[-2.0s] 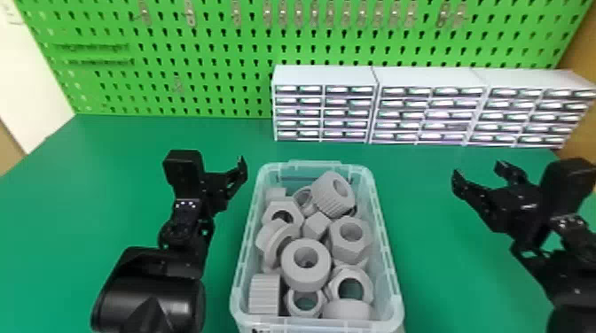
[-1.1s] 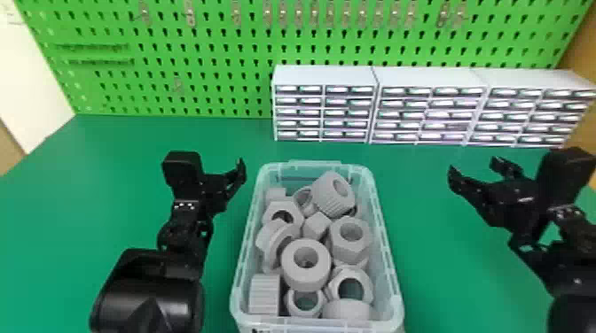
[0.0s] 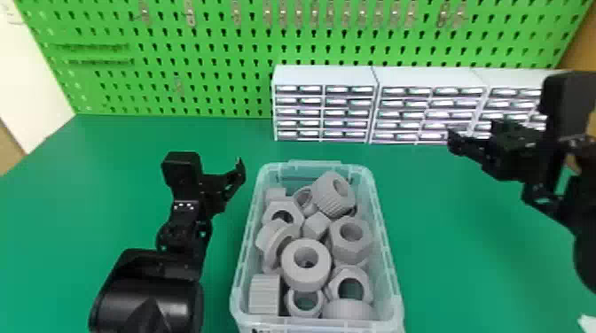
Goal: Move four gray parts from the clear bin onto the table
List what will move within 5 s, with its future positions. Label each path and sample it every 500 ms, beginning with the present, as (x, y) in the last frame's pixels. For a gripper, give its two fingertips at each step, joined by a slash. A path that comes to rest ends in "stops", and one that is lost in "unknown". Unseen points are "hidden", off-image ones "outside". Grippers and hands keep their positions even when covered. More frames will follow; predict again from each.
robot's left gripper: (195, 158)/(241, 160) (196, 158)/(242, 161) (199, 159)/(244, 162) (202, 160)/(247, 163) (203, 159)/(248, 162) (205, 160)/(250, 163) (206, 160)/(251, 163) (207, 160)/(252, 163) stops
robot's right gripper: (451, 130)/(490, 122) (438, 132)/(475, 121) (416, 139)/(452, 127) (391, 150)/(423, 139) (371, 164)/(399, 152) (360, 166)/(387, 155) (350, 167)/(376, 157) (341, 167)/(366, 157) (334, 174)/(359, 164) (324, 179)/(347, 168) (321, 182)/(343, 172)

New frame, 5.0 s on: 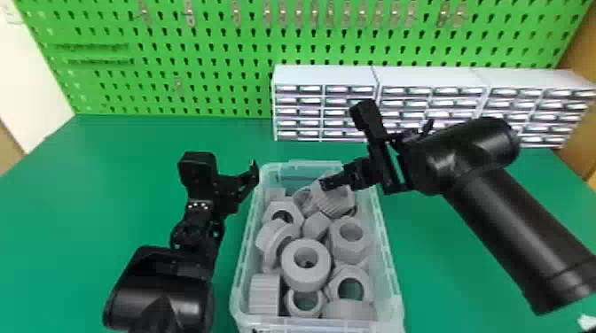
gray ridged ring gear: (332, 194) (332, 194) (333, 195) (334, 196) (336, 196) (335, 192) (332, 182) (338, 163) (362, 150) (398, 147) (430, 158)
robot's right gripper: (321, 182)/(343, 172) (318, 189)/(340, 180) (318, 195)/(340, 187) (321, 195)/(329, 192) (320, 198)/(328, 195) (319, 192)/(328, 189) (316, 182)/(324, 180) (320, 164)/(329, 161) (340, 145)/(350, 142) (376, 144)/(387, 141) (408, 157)/(419, 155)

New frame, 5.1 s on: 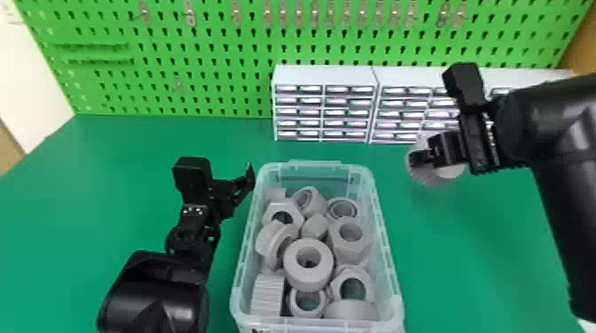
gray ridged ring gear: (436, 161) (449, 186) (450, 206) (452, 227) (453, 241) stops
robot's right gripper: (413, 160)/(424, 158) (426, 184)/(437, 183) (426, 213)/(436, 212) (430, 232)/(441, 231) (432, 238)/(442, 237) (431, 240)/(444, 239) (426, 241)/(452, 239) (425, 237)/(451, 236) (418, 205)/(444, 202) (397, 169)/(424, 165) (366, 150)/(399, 141)

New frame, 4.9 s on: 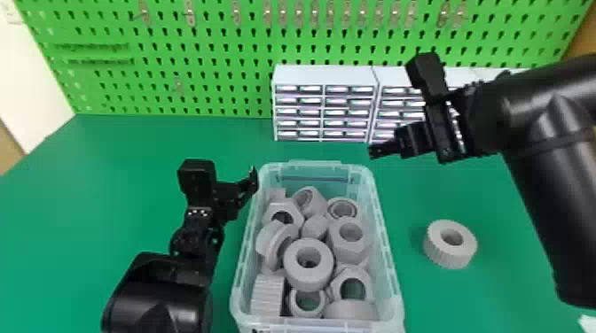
robot's right gripper: (372, 152)/(405, 144) (342, 154)/(374, 142) (319, 171)/(350, 157) (316, 201)/(345, 184) (321, 231)/(350, 214) (323, 238)/(351, 221) (327, 241)/(356, 224) (327, 245)/(355, 228) (326, 250)/(353, 233) (333, 251)/(346, 243) (333, 248)/(340, 244)

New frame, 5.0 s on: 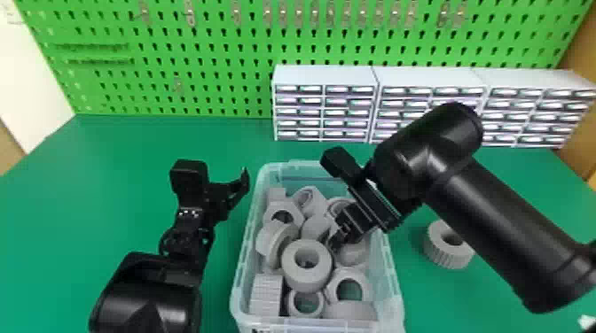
gray hex nut: (349, 242) (348, 239) (345, 228) (344, 212) (351, 194) (366, 176) (382, 168) (396, 167) (409, 169) (419, 173) (420, 187)
robot's right gripper: (333, 248)/(340, 244) (332, 243)/(337, 240) (329, 229)/(335, 226) (325, 214)/(331, 211) (331, 194)/(337, 191) (345, 176)/(351, 173) (364, 168)/(370, 166) (378, 168)/(385, 166) (393, 168)/(400, 166) (403, 170)/(410, 169) (411, 178)/(418, 177)

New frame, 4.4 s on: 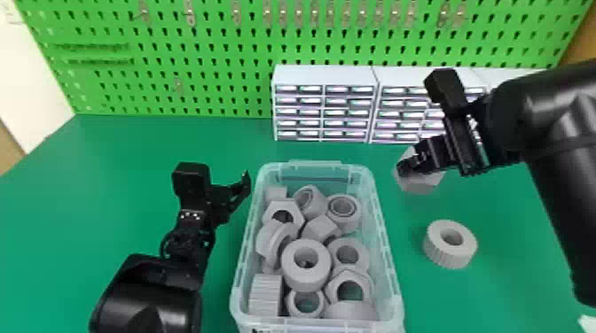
gray hex nut: (419, 170) (420, 184) (421, 198) (421, 212) (420, 227) (419, 241) (418, 249) (417, 253) (415, 256) stops
robot's right gripper: (401, 170)/(408, 168) (410, 175)/(417, 174) (406, 193)/(413, 192) (401, 219)/(408, 218) (399, 238)/(406, 237) (399, 243)/(406, 242) (401, 248)/(408, 247) (399, 251)/(406, 250) (398, 257)/(404, 256) (391, 258)/(413, 255) (390, 251)/(413, 248)

